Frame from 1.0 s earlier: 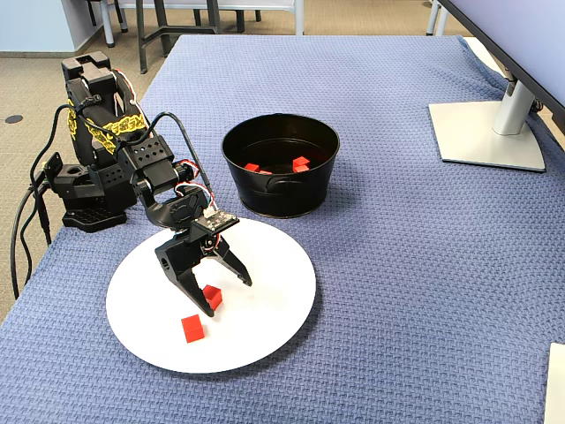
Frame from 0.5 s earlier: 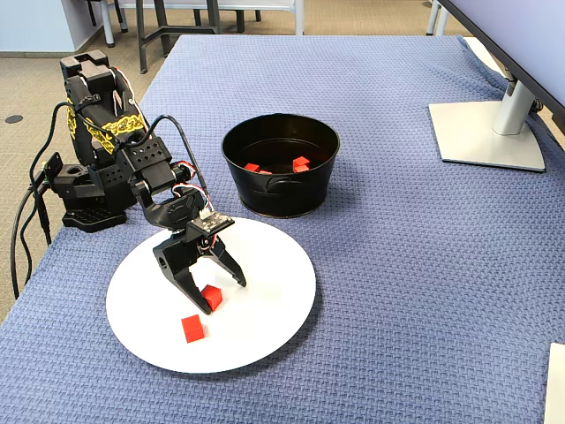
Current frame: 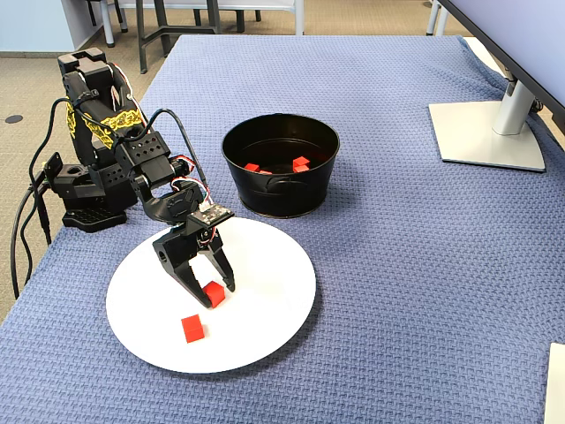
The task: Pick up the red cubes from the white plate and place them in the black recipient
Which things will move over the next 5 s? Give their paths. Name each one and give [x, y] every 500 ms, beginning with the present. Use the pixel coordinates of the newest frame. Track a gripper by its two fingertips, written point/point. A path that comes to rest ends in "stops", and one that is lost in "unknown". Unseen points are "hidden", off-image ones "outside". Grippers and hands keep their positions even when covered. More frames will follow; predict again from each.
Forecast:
red cube: [213, 294] [215, 285] [234, 226] [262, 137] [276, 164] [282, 174] stops
red cube: [192, 329] [192, 329] [192, 329] [192, 329] [192, 329] [192, 329] [191, 329] [190, 329] [191, 318] [194, 299] [230, 180]
gripper: [213, 310]/[225, 302] [212, 307]/[215, 305] [229, 243]/[233, 241] [264, 123]/[267, 121] [254, 138]/[285, 107] [193, 295]/[239, 272] [167, 354]/[213, 334] [172, 354]/[199, 342] [182, 341]/[197, 334] [188, 322]/[192, 320] [229, 181]/[232, 179]

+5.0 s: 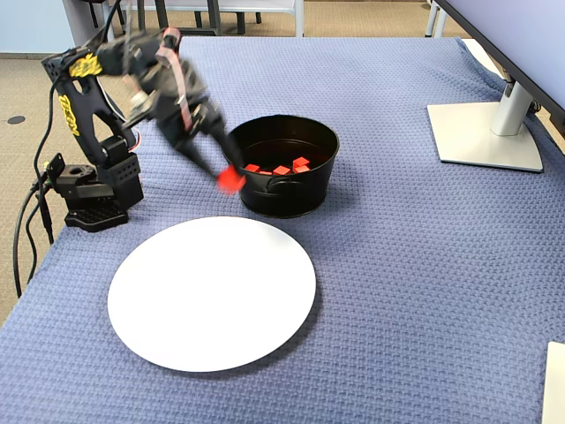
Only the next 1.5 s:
red cube: [230, 180] [282, 142] [282, 160] [282, 160]
gripper: [229, 181]/[232, 179] [270, 115]/[285, 105] [219, 148]/[230, 141] [192, 184]/[201, 180]

